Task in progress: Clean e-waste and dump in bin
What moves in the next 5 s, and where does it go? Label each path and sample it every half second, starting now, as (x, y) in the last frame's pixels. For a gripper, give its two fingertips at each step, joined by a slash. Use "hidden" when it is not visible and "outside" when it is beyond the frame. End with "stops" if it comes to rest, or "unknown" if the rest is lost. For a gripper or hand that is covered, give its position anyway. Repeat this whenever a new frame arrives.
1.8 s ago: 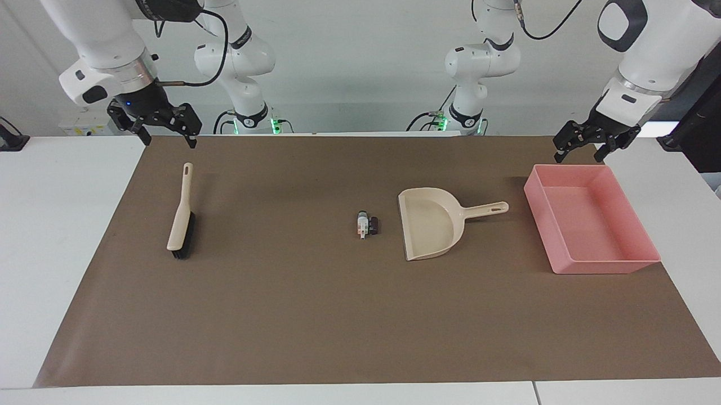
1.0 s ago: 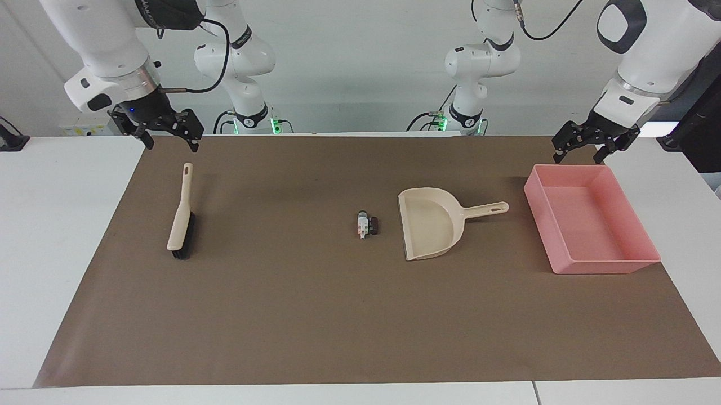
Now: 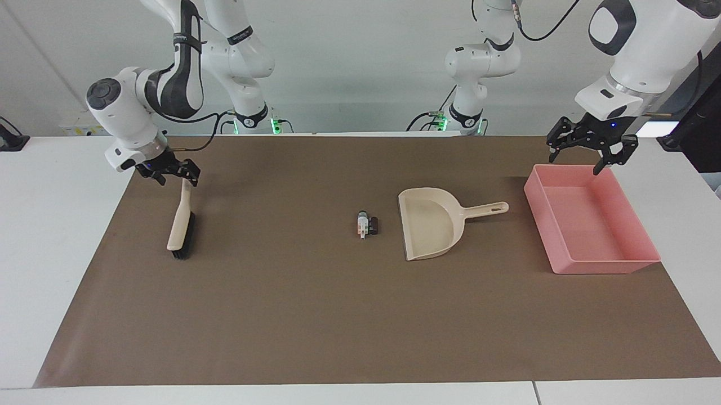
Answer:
beige hand brush: (181, 215) (181, 215) (181, 215) (181, 215) (178, 217) (187, 213) (245, 210) (295, 210) (332, 210) (365, 206) (398, 200)
grey and orange electrical switch: (363, 224) (363, 224) (363, 224) (363, 224) (363, 224) (363, 224) (363, 224) (363, 224) (363, 224) (379, 219) (416, 213)
small black electronic component: (373, 226) (373, 226) (373, 226) (373, 226) (373, 226) (373, 226) (373, 226) (373, 226) (373, 226) (387, 226) (422, 233)
robot's left gripper: (555, 159)/(597, 170) (528, 165)/(559, 188) (499, 180)/(516, 206) (481, 198)/(494, 223) (476, 203)/(488, 227) (469, 202)/(480, 226) (467, 204)/(476, 223) (470, 210)/(474, 219) (475, 208)/(479, 216) (470, 208)/(473, 217) (468, 208)/(471, 216)
robot's right gripper: (164, 183)/(194, 184) (173, 186)/(201, 187) (178, 188)/(198, 189) (181, 189)/(195, 189) (183, 190)/(191, 190) (182, 185)/(191, 185) (243, 176)/(252, 176) (298, 178)/(307, 179) (327, 179)/(335, 179) (353, 178)/(361, 178) (395, 168)/(403, 166)

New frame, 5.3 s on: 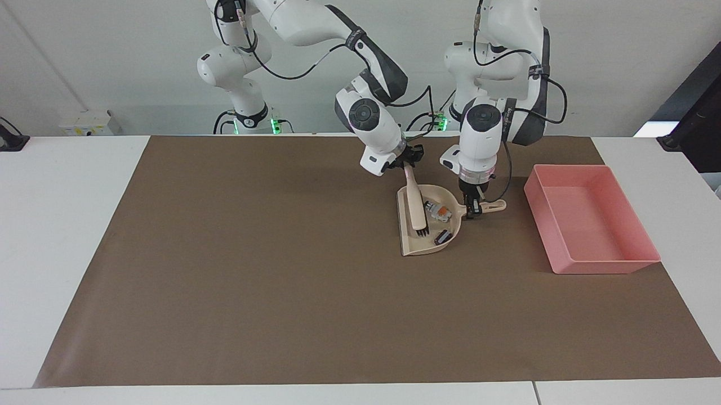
beige hand brush: (415, 197) (374, 185) (286, 201) (213, 221) (201, 220) (195, 218) (190, 217) stops
beige dustpan: (435, 218) (434, 217) (443, 211) (481, 201) (545, 200) (598, 193) (636, 200) (650, 199) (662, 191) (676, 176) (633, 180)
grey and orange electrical switch: (438, 210) (437, 210) (445, 205) (481, 194) (542, 191) (595, 182) (636, 188) (642, 189) (617, 202) (577, 231) (566, 240)
small black electronic component: (443, 237) (443, 237) (452, 233) (492, 224) (565, 221) (619, 209) (645, 212) (626, 206) hidden hidden hidden
robot's left gripper: (468, 208)/(470, 217) (469, 210)/(472, 218) (474, 207)/(477, 216) (518, 194)/(523, 203) (579, 186)/(587, 194) (635, 175)/(644, 183) (681, 178)/(690, 186) (698, 177)/(705, 186) outside outside (692, 158)/(697, 169)
robot's right gripper: (405, 168)/(413, 166) (378, 153)/(387, 152) (284, 162)/(294, 162) (214, 186)/(223, 186) (203, 191)/(212, 191) (196, 191)/(205, 191) (193, 189)/(202, 189) (192, 189)/(200, 190) (192, 188)/(201, 188) (177, 186)/(207, 185) (153, 189)/(191, 187)

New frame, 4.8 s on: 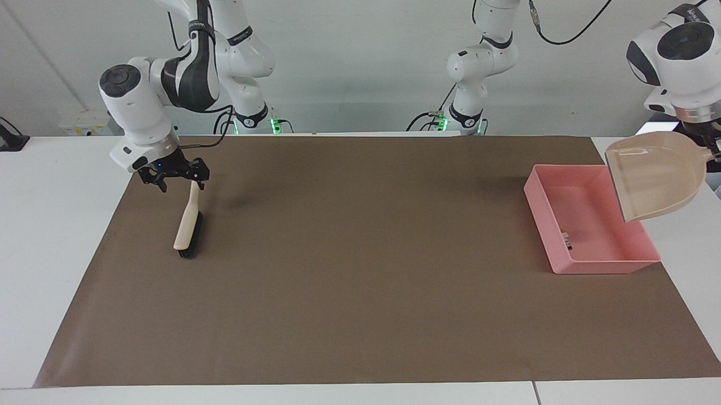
beige dustpan: (662, 174) (566, 194) (486, 204) (449, 214) stops
robot's left gripper: (719, 146)/outside (616, 183)/(618, 193) (520, 198)/(520, 208) (480, 210)/(481, 219) (480, 209)/(482, 219) (490, 191)/(503, 214) (511, 183)/(542, 195) (536, 187)/(569, 187) (573, 151)/(610, 151) (568, 155)/(605, 155) (570, 160)/(608, 160)
robot's right gripper: (165, 190)/(200, 188) (127, 164)/(169, 166) (139, 158)/(179, 164) (154, 151)/(194, 156) (153, 138)/(194, 142) (137, 130)/(180, 133) (143, 132)/(186, 134) (149, 134)/(191, 135) (143, 142)/(186, 144) stops

